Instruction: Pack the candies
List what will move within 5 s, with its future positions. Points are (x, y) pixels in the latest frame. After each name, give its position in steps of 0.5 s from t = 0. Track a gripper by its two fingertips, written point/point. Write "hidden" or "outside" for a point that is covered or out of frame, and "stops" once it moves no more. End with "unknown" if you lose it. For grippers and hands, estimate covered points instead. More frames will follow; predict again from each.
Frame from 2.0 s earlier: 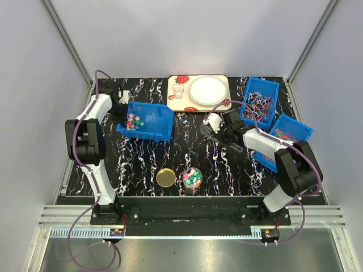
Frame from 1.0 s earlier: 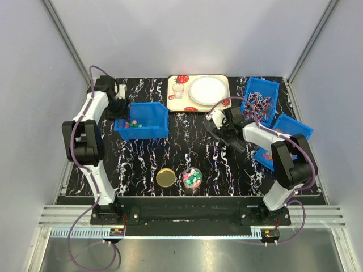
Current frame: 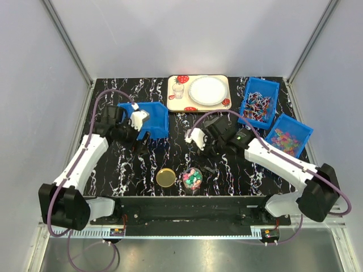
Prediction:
clear jar of candies: (192, 179) (192, 179) (192, 179) (192, 179) (192, 179) (193, 179) (194, 176) (194, 172) (195, 168) stops
robot's left gripper: (134, 142)/(148, 152) (134, 152)/(147, 163) (133, 149)/(146, 161) (133, 148)/(147, 160) (133, 148)/(147, 159) (133, 148)/(147, 159) (133, 147)/(147, 158) (133, 147)/(147, 158) (133, 148)/(147, 159) (149, 154)/(158, 169) (159, 161)/(164, 174)
robot's right gripper: (203, 169)/(209, 151) (194, 179)/(199, 161) (193, 189)/(195, 170) (193, 185)/(196, 166) (193, 182)/(196, 163) (194, 183)/(197, 164) (198, 178)/(201, 161) (195, 173)/(199, 154) (196, 168)/(200, 148) (207, 145)/(218, 127) (230, 126)/(247, 111)

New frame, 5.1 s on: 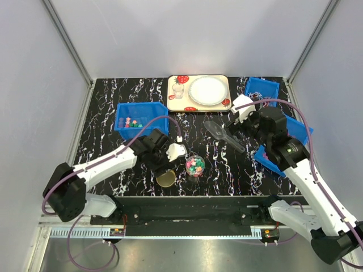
gold jar lid: (166, 177) hidden hidden hidden hidden (175, 165) (178, 159) (181, 152) (181, 152) (182, 154) (184, 159)
robot's left gripper: (160, 161)/(165, 174) (167, 176)/(167, 188) (167, 185)/(166, 191) (168, 187)/(168, 187) (167, 171)/(167, 171) (170, 173)/(170, 173) (174, 160)/(174, 160) (176, 160)/(176, 160) (175, 160)/(175, 160) (175, 159)/(175, 159) (173, 151)/(172, 156)
robot's right gripper: (230, 126)/(247, 111) (232, 126)/(250, 111) (233, 125)/(251, 111) (233, 126)/(250, 112) (225, 132)/(239, 114) (213, 152)/(213, 130) (200, 164)/(191, 143) (191, 160)/(182, 141) (185, 158)/(180, 147) (184, 157)/(182, 154) (190, 160)/(188, 157)

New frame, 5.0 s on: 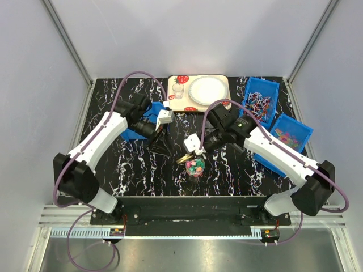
gold jar lid: (184, 159) (199, 166) (218, 177) (219, 178) (218, 178) hidden hidden (203, 168) (187, 156) (181, 156) (182, 157)
robot's left gripper: (173, 151)/(172, 156) (158, 121)/(164, 131) (160, 125)/(167, 136) (163, 123)/(173, 141) (159, 123)/(170, 140) (156, 121)/(168, 138) (156, 121)/(167, 138) (165, 135)/(171, 155) (180, 143)/(178, 164) (183, 158)/(181, 165) (184, 160)/(183, 163)
robot's right gripper: (190, 160)/(188, 157) (195, 157)/(194, 153) (204, 153)/(203, 144) (225, 181)/(223, 169) (224, 190)/(222, 180) (220, 189)/(219, 184) (219, 187)/(219, 187) (211, 173)/(211, 173) (191, 161)/(191, 161) stops

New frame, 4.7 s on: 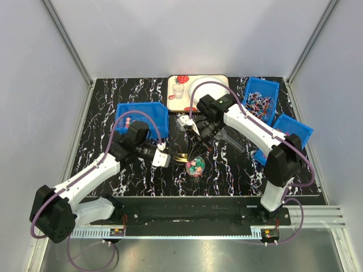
gold jar lid: (181, 158) (182, 157) (185, 152) (188, 140) (185, 136) (181, 133) stops
robot's left gripper: (183, 159)/(182, 164) (184, 160)/(183, 163) (186, 155)/(186, 157) (188, 137)/(188, 139) (187, 130)/(188, 131) (184, 125)/(185, 126) stops
robot's right gripper: (189, 161)/(189, 161) (189, 161)/(189, 161) (198, 153)/(195, 146) (208, 146)/(214, 125) (198, 138)/(206, 117) (186, 140)/(193, 120) (182, 136)/(191, 117) (179, 136)/(187, 117) stops

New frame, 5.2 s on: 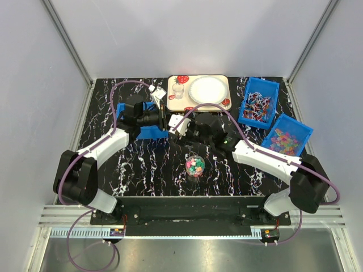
clear jar of candies: (195, 167) (195, 167) (195, 167) (195, 167) (195, 167) (195, 167) (195, 167) (196, 166) (200, 165) (206, 165) (207, 165)
gold jar lid: (179, 133) (179, 133) (179, 133) (180, 133) (192, 126) (211, 117) (214, 118) (213, 120) (215, 121) (216, 129) (214, 142)
robot's left gripper: (183, 124)/(183, 125) (183, 124)/(183, 124) (183, 124)/(183, 125) (179, 121)/(183, 124) (170, 115)/(177, 124) (178, 142)/(181, 157) (182, 164)/(183, 182) (186, 161)/(189, 177) (195, 160)/(198, 173) (201, 159)/(204, 176) (204, 161)/(206, 175)
robot's right gripper: (180, 136)/(187, 118) (180, 137)/(188, 118) (180, 136)/(187, 119) (180, 137)/(187, 119) (187, 134)/(195, 117) (212, 125)/(223, 108) (213, 127)/(224, 110) (212, 130)/(222, 113) (215, 131)/(225, 114) (217, 141)/(224, 124) (216, 153)/(221, 137)

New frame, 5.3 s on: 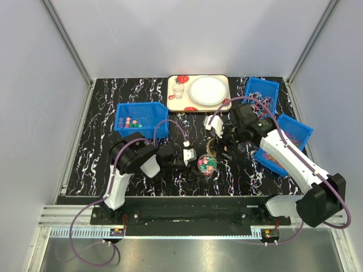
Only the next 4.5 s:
gold jar lid: (213, 148) (209, 156) (206, 164) (207, 166) (210, 169) (208, 166) (206, 160) stops
robot's right gripper: (216, 157)/(220, 141) (211, 169)/(213, 154) (208, 167)/(211, 152) (208, 166)/(212, 151) (208, 166)/(211, 154) (207, 164)/(210, 153) (205, 156)/(208, 145) (204, 153)/(208, 141) (206, 156)/(211, 142) (206, 159)/(210, 146)

